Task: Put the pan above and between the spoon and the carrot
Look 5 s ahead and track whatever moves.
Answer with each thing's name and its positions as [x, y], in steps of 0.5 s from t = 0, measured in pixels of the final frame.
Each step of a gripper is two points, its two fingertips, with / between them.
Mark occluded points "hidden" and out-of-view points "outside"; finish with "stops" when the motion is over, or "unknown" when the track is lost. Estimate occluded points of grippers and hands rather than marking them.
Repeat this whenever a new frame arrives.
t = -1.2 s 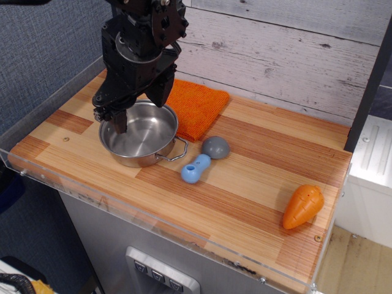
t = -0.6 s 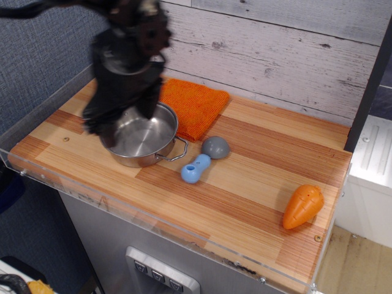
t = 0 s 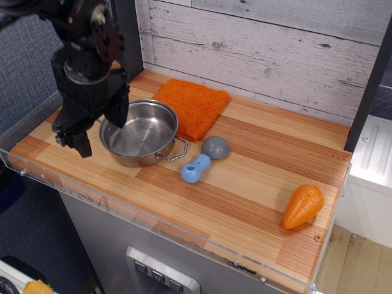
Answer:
steel pan: [140, 134] [140, 132] [140, 125] [141, 119] [141, 112] [199, 126] [258, 141] [282, 146] [283, 145] stops
orange toy carrot: [303, 206] [303, 206] [303, 206] [303, 206] [303, 206] [303, 206] [303, 206] [305, 208] [309, 213] [313, 217] [315, 219]
black robot gripper: [86, 156]/[119, 127] [105, 163]/[136, 136] [107, 155]/[130, 134] [109, 148]/[125, 132] [110, 141]/[119, 130] [165, 152]/[174, 141] [219, 162]/[230, 152] [237, 162]/[254, 150] [230, 154]/[255, 138] [223, 147]/[257, 127] [219, 142]/[258, 120]

